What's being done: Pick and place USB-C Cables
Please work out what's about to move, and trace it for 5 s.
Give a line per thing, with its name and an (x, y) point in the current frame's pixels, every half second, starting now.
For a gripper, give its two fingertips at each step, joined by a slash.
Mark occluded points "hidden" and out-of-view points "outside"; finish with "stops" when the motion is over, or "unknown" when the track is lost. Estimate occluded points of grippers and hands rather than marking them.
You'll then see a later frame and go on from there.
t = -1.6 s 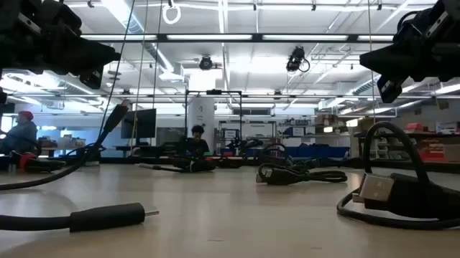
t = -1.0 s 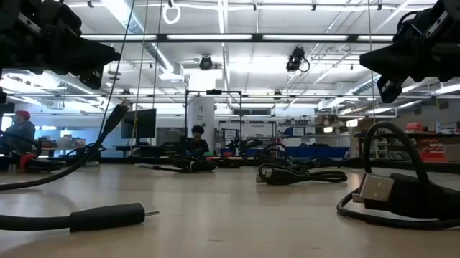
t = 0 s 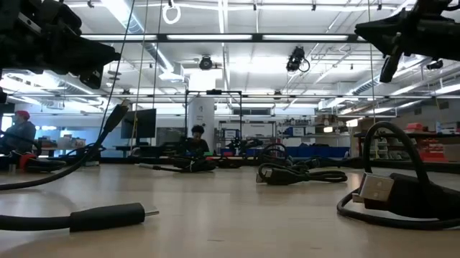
small black bundled cable: (302, 164) (302, 164) (302, 164) (301, 164) (301, 163) (302, 123) hidden hidden hidden hidden hidden
robot's right gripper: (355, 25)/(354, 28) (289, 53)/(290, 55) (287, 113)/(292, 116) (290, 152)/(308, 155) (282, 176)/(297, 176) (288, 68)/(292, 71) outside outside outside outside outside

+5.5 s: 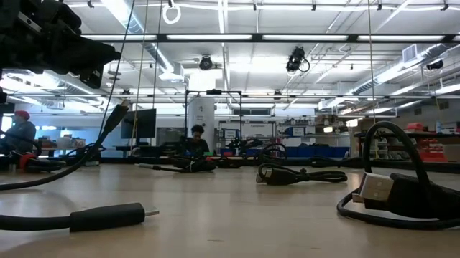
coiled black cable with silver USB plug: (411, 183) (411, 183) (411, 183) (396, 170) hidden hidden hidden hidden hidden hidden hidden
robot's left gripper: (118, 55)/(114, 51) (118, 55)/(114, 51) (118, 55)/(114, 51) (118, 55)/(114, 51) (117, 55)/(115, 51) (117, 55)/(115, 51) (117, 55)/(115, 51) (106, 16)/(102, 13) (112, 5)/(111, 4) outside outside
robot's right gripper: outside outside (437, 133)/(392, 134) (419, 234)/(408, 228) outside outside outside outside outside outside outside

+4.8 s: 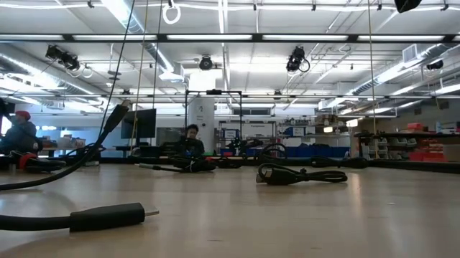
thick untied black USB-C cable: (54, 185) (54, 185) (119, 176) (167, 170) (197, 169) (197, 168) (190, 166) (156, 153) (121, 140) (95, 134) (105, 160)
robot's left gripper: outside outside (10, 193)/outside (76, 196)/(69, 208) (65, 190)/(64, 190) (128, 177)/(105, 192) (128, 182)/(126, 183) (81, 61)/(79, 60) (82, 53)/(79, 51) (79, 38)/(75, 35) (74, 1)/outside
robot's right gripper: outside outside outside outside outside outside outside outside outside/(150, 25) (48, 111)/(87, 102) (39, 131)/(44, 129)

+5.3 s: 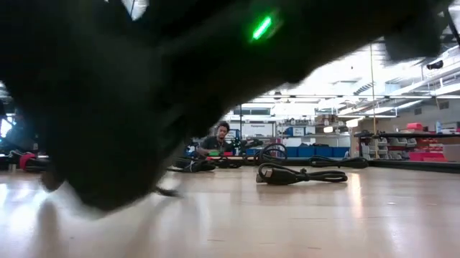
thick untied black USB-C cable: (111, 176) (108, 7) hidden hidden hidden hidden hidden hidden hidden hidden hidden
robot's left gripper: (24, 11)/outside (62, 15)/(46, 7) (65, 43)/(50, 42) (76, 49)/(64, 50) (85, 51)/(75, 52) (86, 50)/(75, 49) (88, 49)/(78, 48) (85, 49)/(74, 47) outside outside outside
robot's right gripper: (62, 125)/(65, 124) outside outside outside outside outside outside outside outside outside outside

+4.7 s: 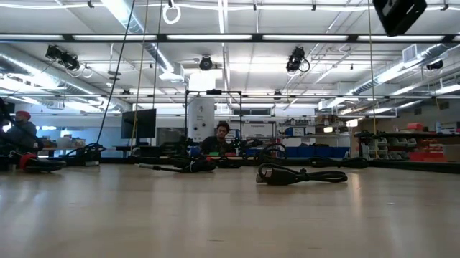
thick untied black USB-C cable: hidden hidden hidden (79, 85) (125, 42) (136, 43) (237, 19) hidden hidden hidden hidden
robot's left gripper: outside outside outside (104, 73)/(103, 69) outside outside (200, 18)/outside (156, 102)/(152, 88) (156, 100)/(154, 88) (160, 96)/(159, 84) (160, 96)/(160, 85)

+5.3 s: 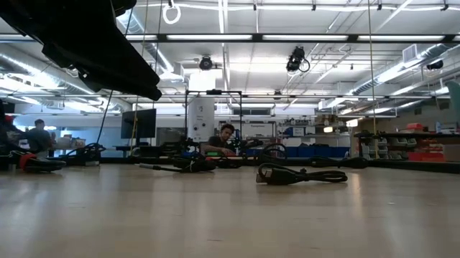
black USB cable with twist tie: (300, 176) (300, 176) (300, 176) (300, 176) (300, 176) (303, 176) (307, 128) (308, 54) hidden hidden hidden
robot's left gripper: (160, 96)/(160, 85) (160, 96)/(160, 85) (161, 95)/(160, 85) (135, 90)/(130, 79) (116, 44)/(106, 24) (115, 45)/(105, 27) (111, 47)/(100, 28) (107, 44)/(95, 24) (112, 42)/(103, 24) stops
robot's right gripper: outside outside outside outside (233, 109)/(232, 113) (280, 162)/(273, 159) (277, 173)/(275, 171) outside outside outside outside

